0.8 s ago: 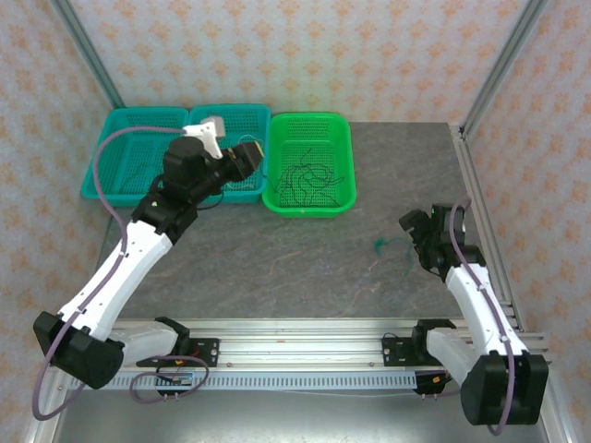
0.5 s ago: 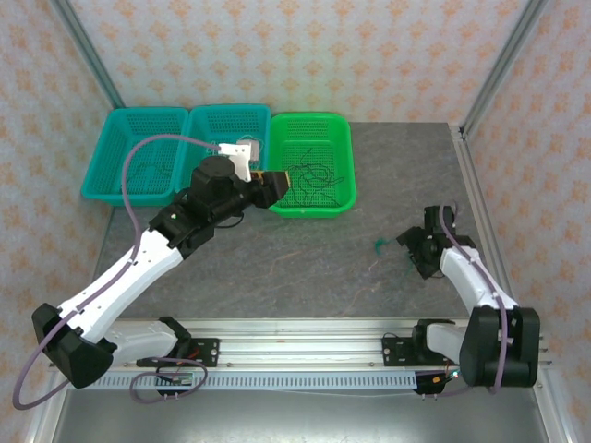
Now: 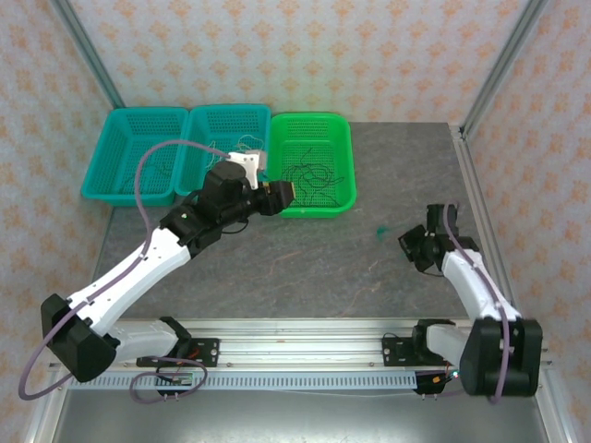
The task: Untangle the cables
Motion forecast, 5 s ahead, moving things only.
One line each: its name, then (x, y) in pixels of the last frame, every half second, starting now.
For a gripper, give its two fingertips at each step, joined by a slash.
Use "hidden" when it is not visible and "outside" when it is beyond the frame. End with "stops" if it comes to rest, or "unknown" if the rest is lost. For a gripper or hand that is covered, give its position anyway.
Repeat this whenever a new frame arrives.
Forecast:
thin green cable: (392, 235) (362, 209) (338, 190) (310, 177) (166, 153) (141, 155) (147, 157) stops
robot's left gripper: (273, 186)/(291, 187) (303, 180)/(322, 177) (320, 175)/(330, 172) (307, 173)/(307, 173) (175, 122)/(175, 122) (134, 148)/(143, 136) (144, 131)/(156, 113) (213, 196)/(241, 191) (180, 206)/(210, 203) (171, 212)/(204, 207) (178, 210)/(211, 207)
robot's right gripper: (404, 247)/(405, 248) (382, 189)/(382, 190) (344, 195)/(345, 195) (339, 185)/(347, 192) (331, 171)/(338, 179) (339, 171)/(347, 177) (330, 171)/(341, 179) (372, 179)/(397, 193) (418, 204)/(448, 220) (409, 206)/(439, 218) (409, 204)/(439, 216)

